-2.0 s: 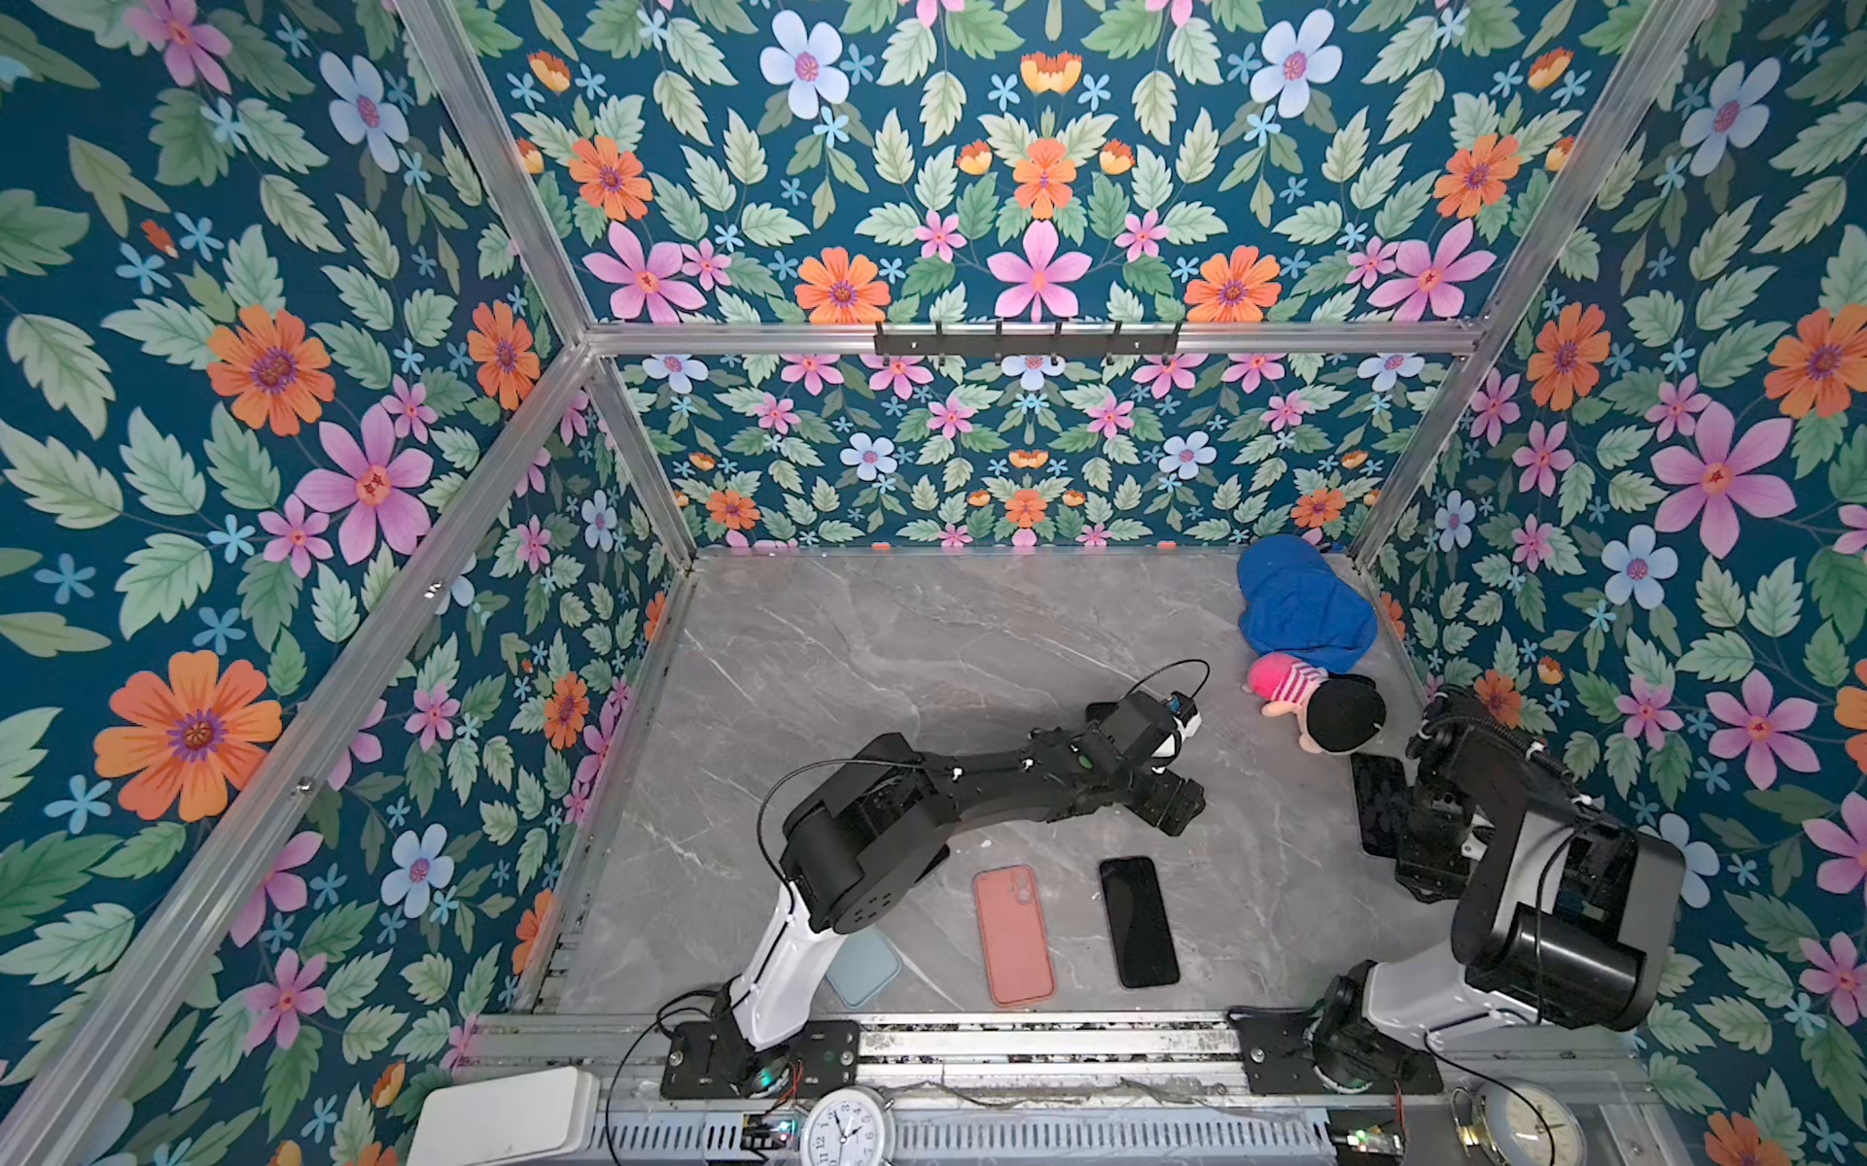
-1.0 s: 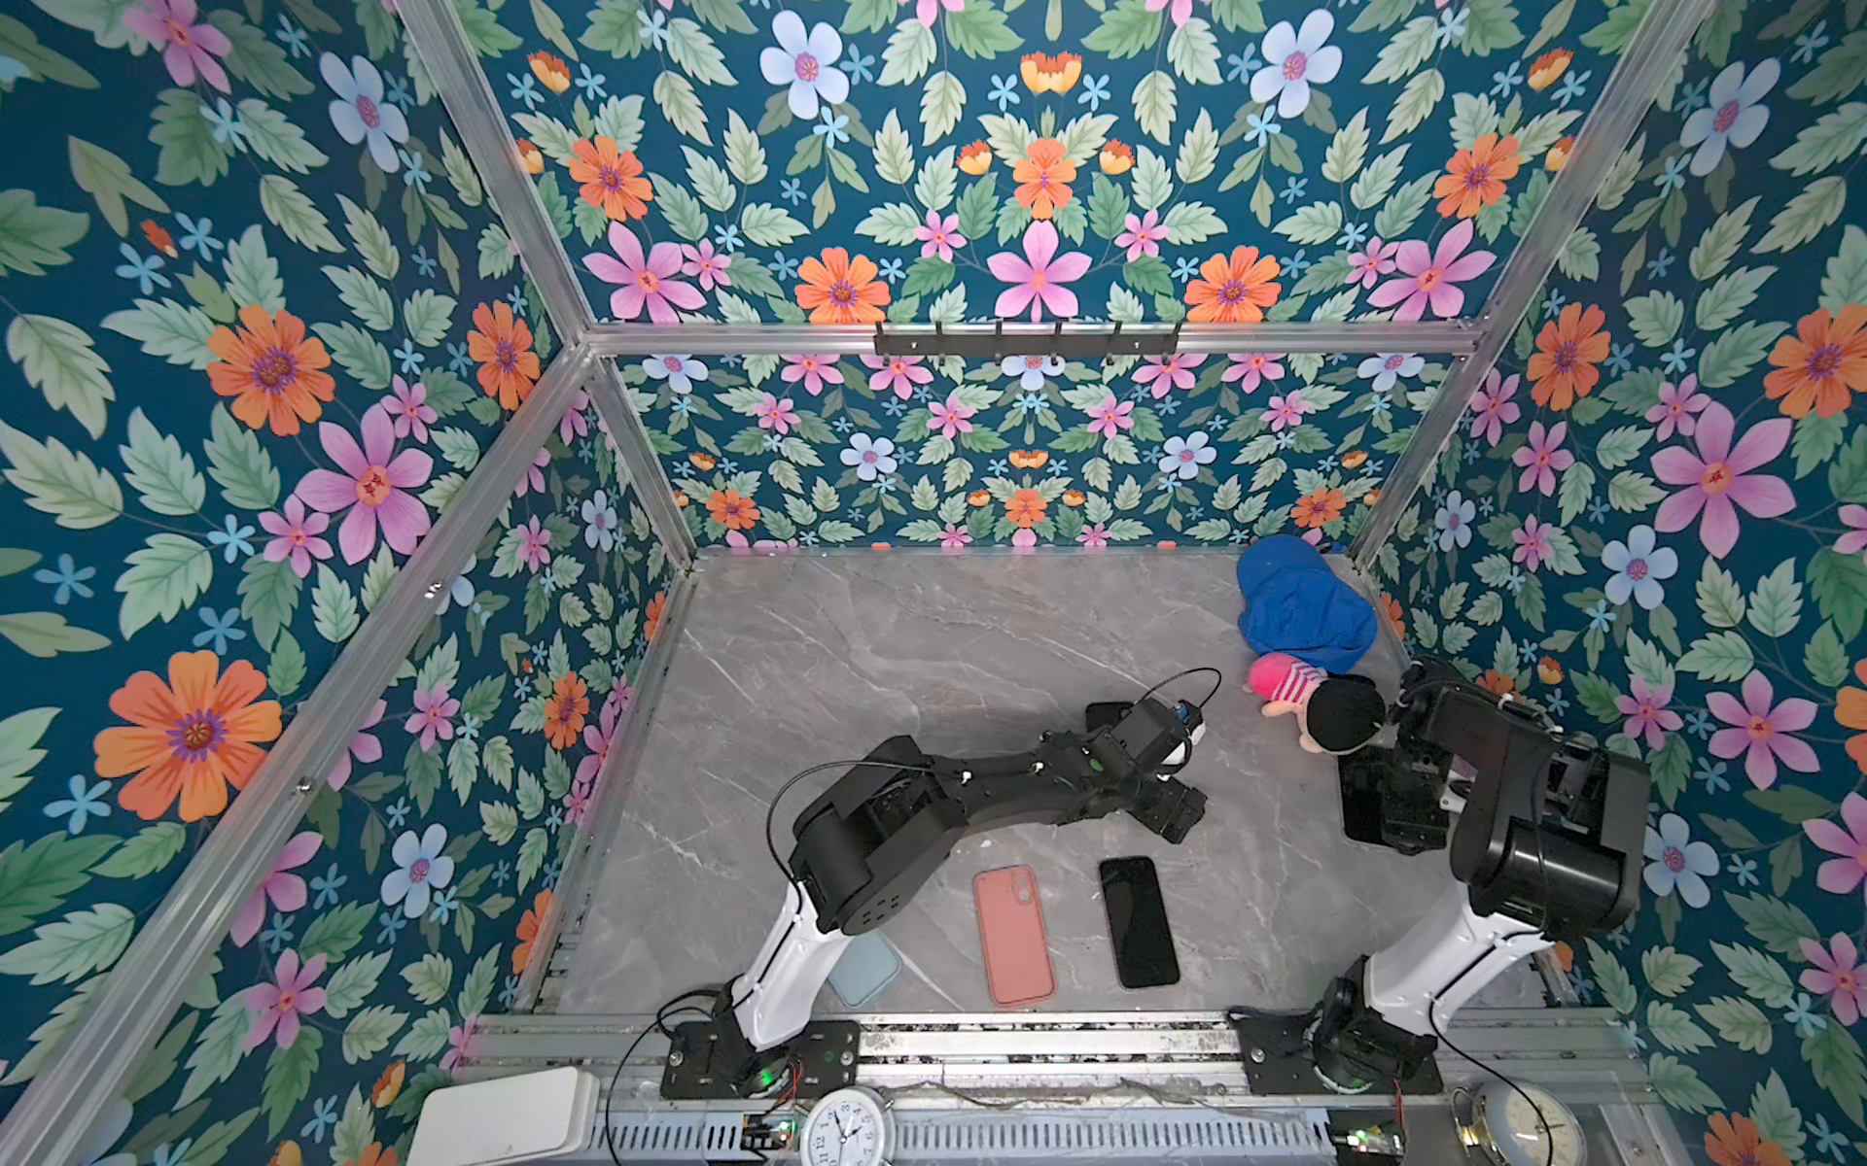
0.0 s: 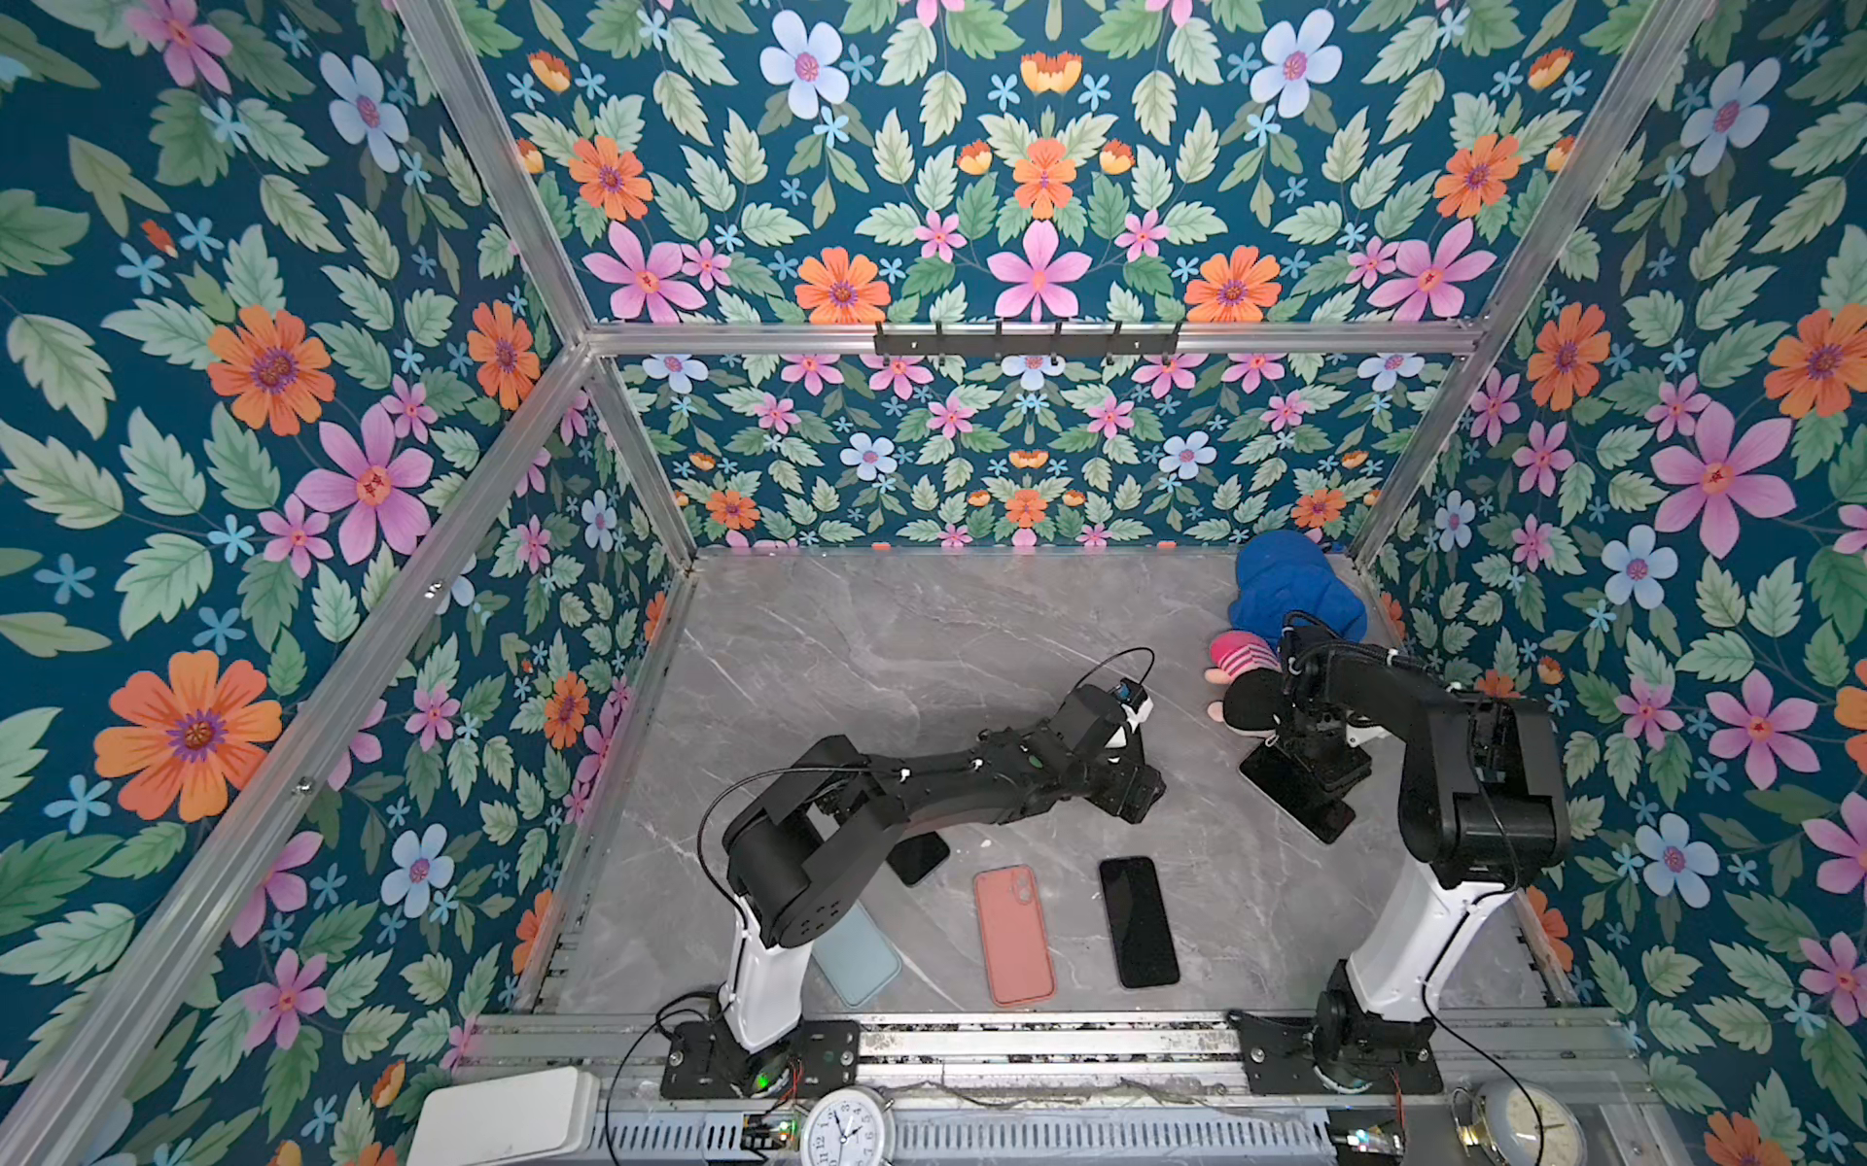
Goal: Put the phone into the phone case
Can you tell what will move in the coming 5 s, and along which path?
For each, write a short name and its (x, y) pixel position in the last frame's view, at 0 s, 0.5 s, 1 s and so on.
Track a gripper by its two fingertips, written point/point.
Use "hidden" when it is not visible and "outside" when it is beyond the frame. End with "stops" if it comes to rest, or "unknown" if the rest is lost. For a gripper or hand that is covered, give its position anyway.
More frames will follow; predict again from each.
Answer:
black phone: (1298, 793) (1281, 810) (1269, 834) (1269, 840) (1269, 840) (1269, 837) (1273, 835) (1275, 833) (1272, 831) (1249, 829) (1189, 804)
robot's left gripper: (1112, 761)/(1162, 790) (1119, 755)/(1169, 783) (1104, 774)/(1154, 802) (1101, 778)/(1150, 808) (1108, 779)/(1155, 811) (1106, 781)/(1154, 814) (1105, 782)/(1152, 815) (1105, 781)/(1152, 814) (1096, 783)/(1142, 816) (1088, 782)/(1134, 815) (1049, 778)/(1097, 806)
robot's right gripper: (1307, 777)/(1336, 808) (1281, 793)/(1313, 823) (1237, 817)/(1270, 848) (1225, 817)/(1277, 864) (1218, 830)/(1276, 887) (1200, 824)/(1251, 873) (1205, 833)/(1251, 876) (1223, 815)/(1279, 872) (1238, 816)/(1285, 867) (1218, 823)/(1255, 865) (1158, 800)/(1195, 838)

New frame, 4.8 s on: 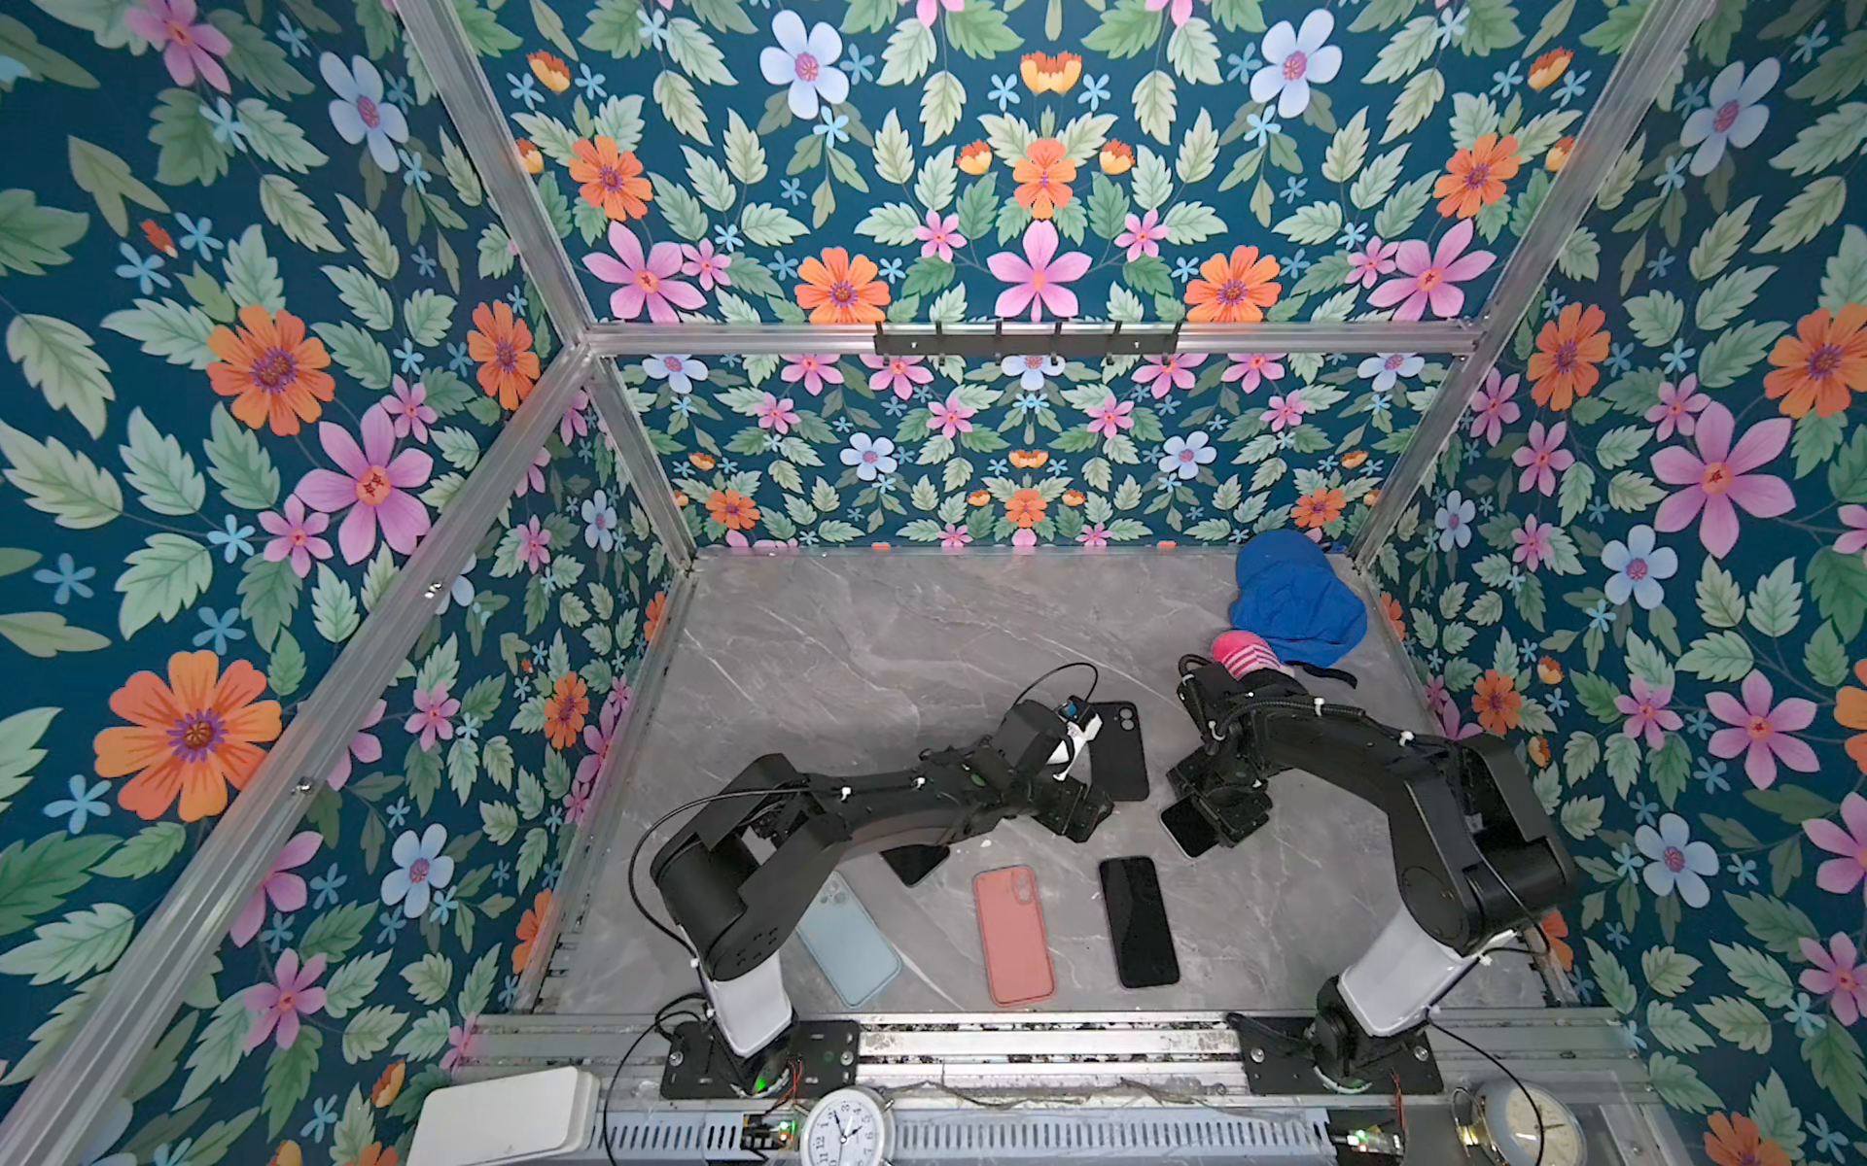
black phone: (1214, 813) (1152, 790) (1118, 778) (1111, 775) (1109, 773) (1109, 772) (1109, 772) (1109, 772) (1138, 787) (1149, 799) (1149, 799)
black phone case: (1117, 749) (1100, 737) (1088, 725) (1085, 723) (1085, 723) (1081, 723) (1042, 711) stops
robot's left gripper: (1063, 779)/(1110, 808) (1031, 776)/(1080, 801) (1014, 781)/(1063, 803) (1020, 775)/(1070, 795) (1028, 769)/(1077, 782) (1016, 768)/(1063, 771) (998, 802)/(1045, 805) (1055, 812)/(1091, 816) (1080, 797)/(1109, 797) (1077, 779)/(1113, 779) (1103, 825)/(1137, 827)
robot's right gripper: (1183, 809)/(1219, 849) (1124, 785)/(1159, 821) (1084, 769)/(1119, 803) (1068, 758)/(1115, 803) (1106, 721)/(1154, 749) (1093, 697)/(1138, 721) (1029, 672)/(1068, 695) (1081, 693)/(1122, 712) (1097, 736)/(1137, 753) (1124, 743)/(1176, 761) (1141, 765)/(1196, 781)

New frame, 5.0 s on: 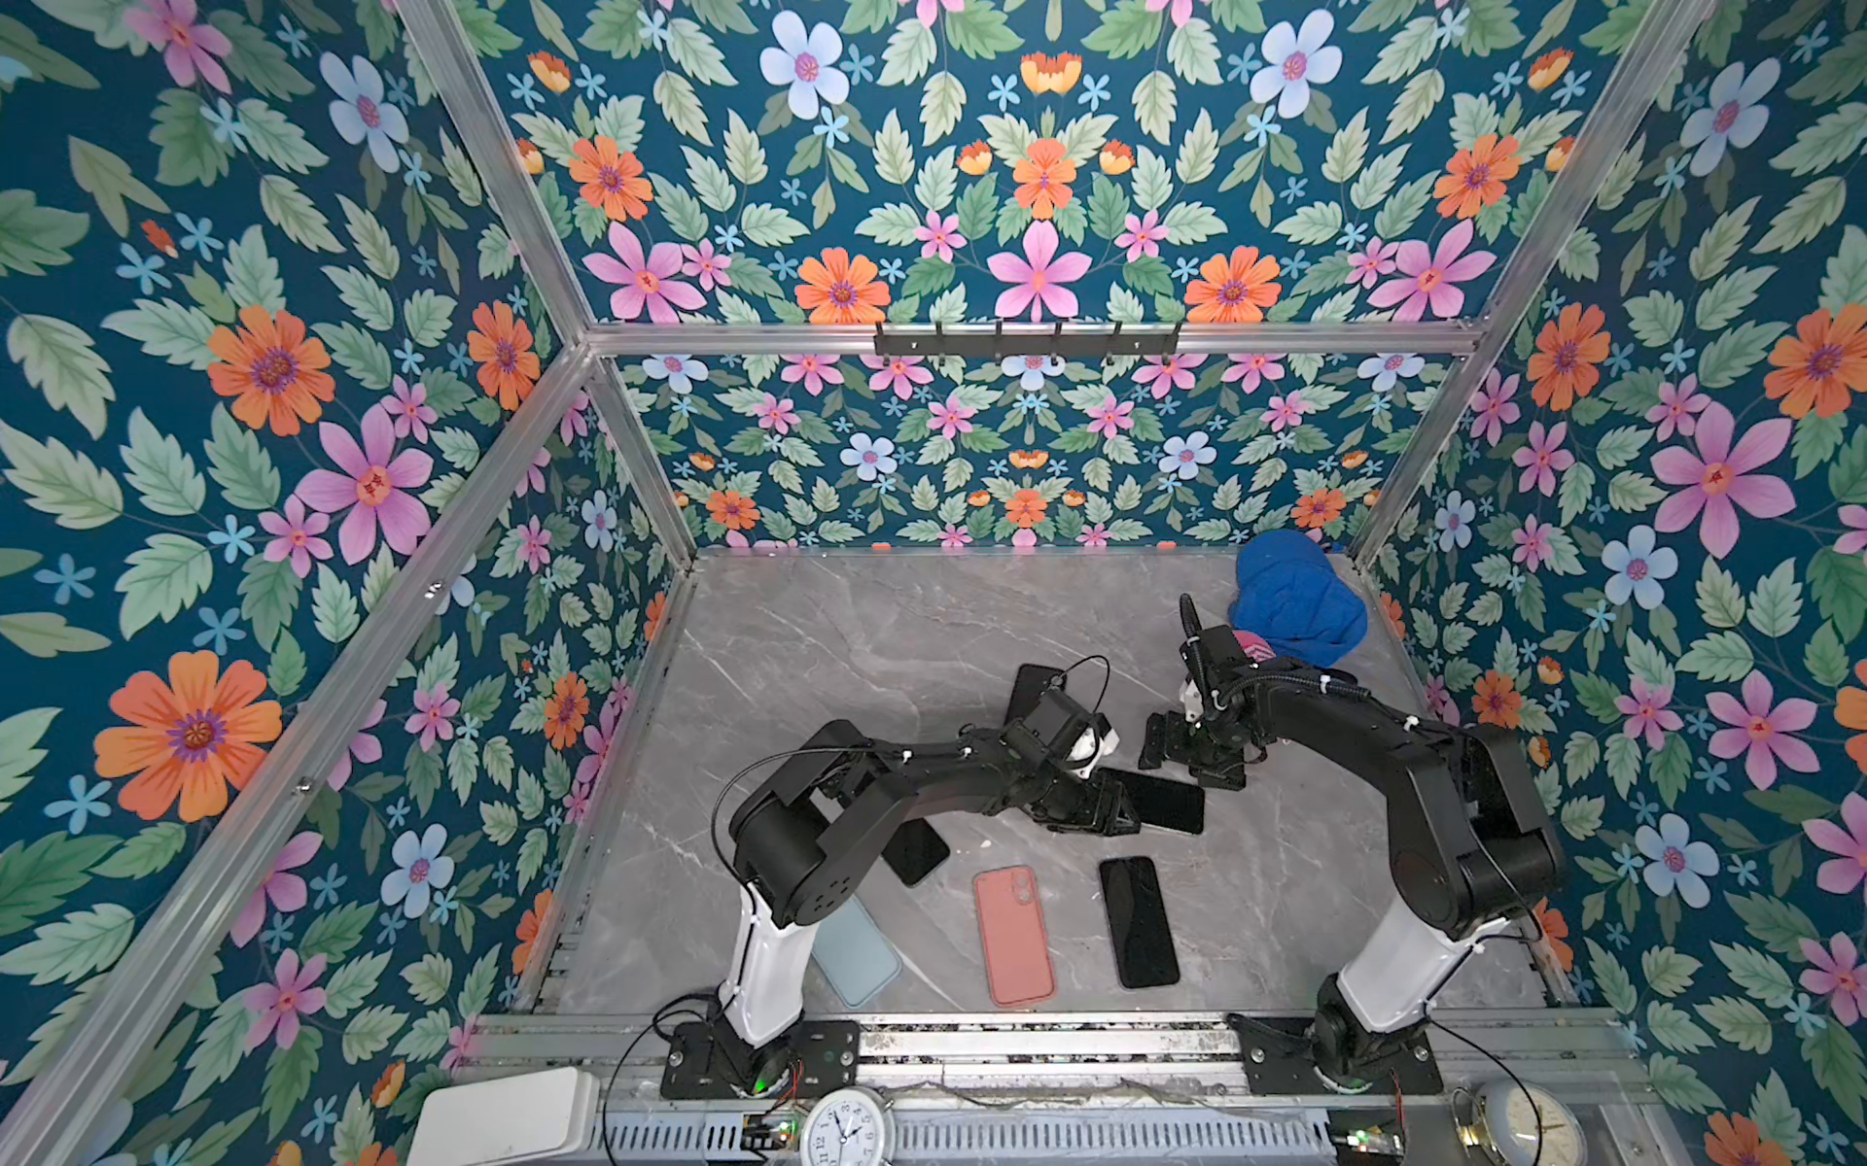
black phone: (1149, 799) (1167, 784) (1170, 781) (1168, 784) (1167, 787) (1151, 779) (1135, 770) (1123, 765) (1118, 764) (1108, 725) (1101, 684)
robot's left gripper: (1103, 825)/(1137, 827) (1111, 766)/(1139, 765) (1099, 756)/(1127, 751) (1087, 759)/(1119, 753) (1078, 762)/(1110, 756) (1073, 746)/(1103, 738) (1078, 736)/(1108, 727) (1084, 734)/(1105, 724) (1100, 726)/(1102, 724) (1081, 696)/(1082, 694) (1065, 650)/(1066, 648)
robot's right gripper: (1141, 764)/(1196, 781) (1152, 795)/(1208, 812) (1155, 770)/(1224, 776) (1150, 799)/(1215, 793) (1142, 823)/(1202, 812) (1144, 820)/(1192, 812) (1118, 801)/(1164, 798) (1105, 797)/(1147, 796) (1105, 795)/(1148, 795) (1107, 749)/(1161, 768) (1112, 708)/(1127, 748)

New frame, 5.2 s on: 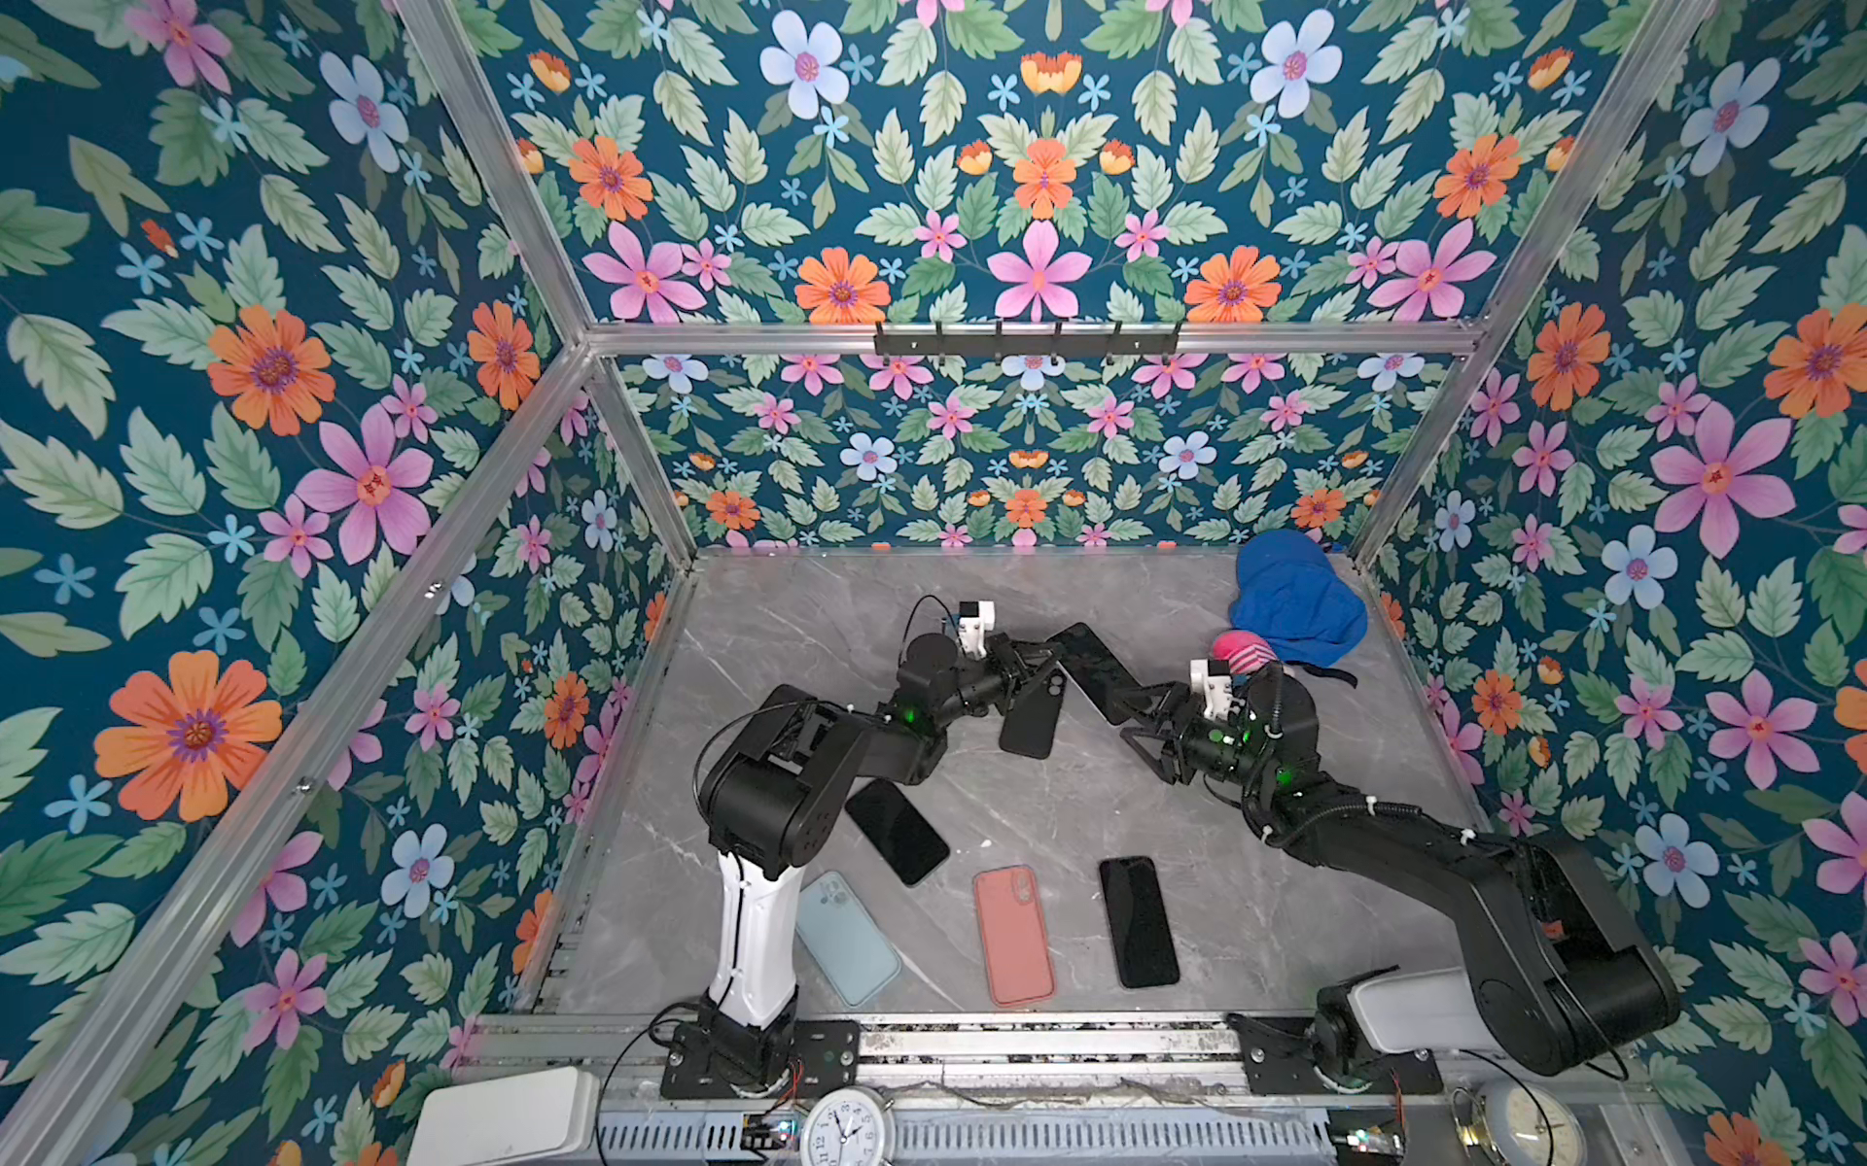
black phone: (1100, 673) (1097, 674) (1101, 665) (1125, 690) (1121, 708) (1117, 726) (1091, 735) (1032, 732) (996, 741) stops
black phone case: (1033, 708) (1033, 708) (1033, 708) (1030, 710) (1011, 720) (993, 731) (982, 745) (986, 761) stops
robot's left gripper: (1060, 648)/(1061, 646) (1055, 654)/(1055, 652) (1054, 651)/(1057, 639) (1056, 616)/(1092, 613) (1032, 651)/(1078, 675) (981, 664)/(1015, 679) (931, 703)/(979, 703) (920, 729)/(960, 708) (934, 736)/(964, 715) stops
robot's right gripper: (1113, 694)/(1121, 729) (1116, 696)/(1119, 710) (1118, 683)/(1119, 686) (1158, 711)/(1160, 713) (1177, 751)/(1179, 754) (1162, 749)/(1164, 751) (1116, 734)/(1118, 736) (1049, 730)/(1050, 732) (1025, 745)/(1027, 747) stops

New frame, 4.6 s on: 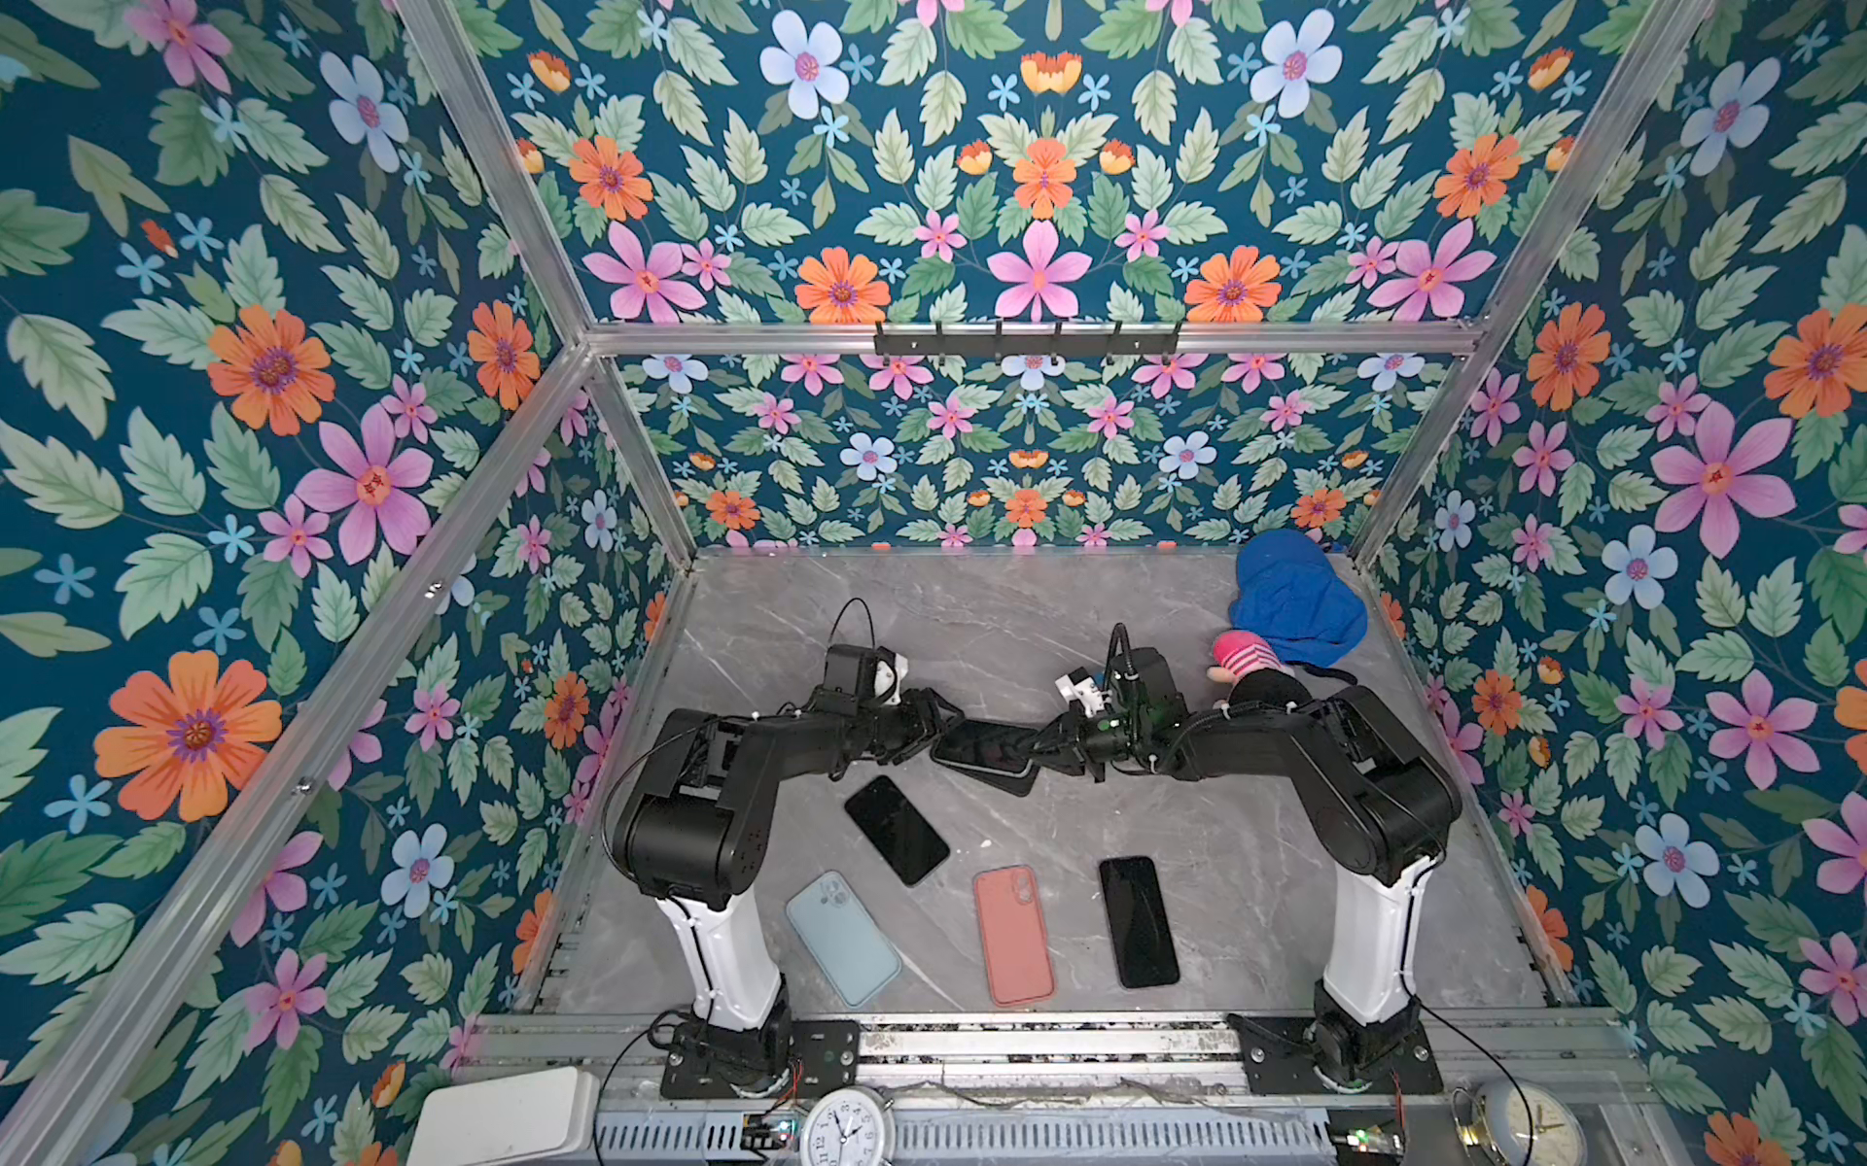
black phone: (986, 746) (991, 754) (995, 761) (995, 761) (998, 761) (1005, 755) (1013, 754) (1019, 750) (1033, 743) stops
black phone case: (986, 761) (989, 766) (992, 770) (992, 770) (995, 771) (1004, 765) (1013, 759) (1019, 753) (1033, 746) stops
robot's left gripper: (936, 737)/(962, 719) (936, 737)/(962, 719) (937, 746)/(963, 726) (936, 753)/(962, 738) (944, 755)/(965, 743) (949, 754)/(967, 745) (937, 758)/(971, 741) (986, 787)/(1015, 774) (1013, 749)/(1026, 743) (1010, 771)/(1022, 766) (1022, 773)/(1023, 773)
robot's right gripper: (1019, 752)/(1021, 754) (1016, 756)/(1018, 759) (1023, 756)/(1052, 774) (1035, 782)/(1061, 791) (1033, 794)/(1043, 798) (1030, 807)/(1034, 809) (1026, 758)/(1044, 763) (1034, 734)/(1066, 735) (1046, 782)/(1069, 783) (1046, 762)/(1073, 767) (1045, 765)/(1069, 771)

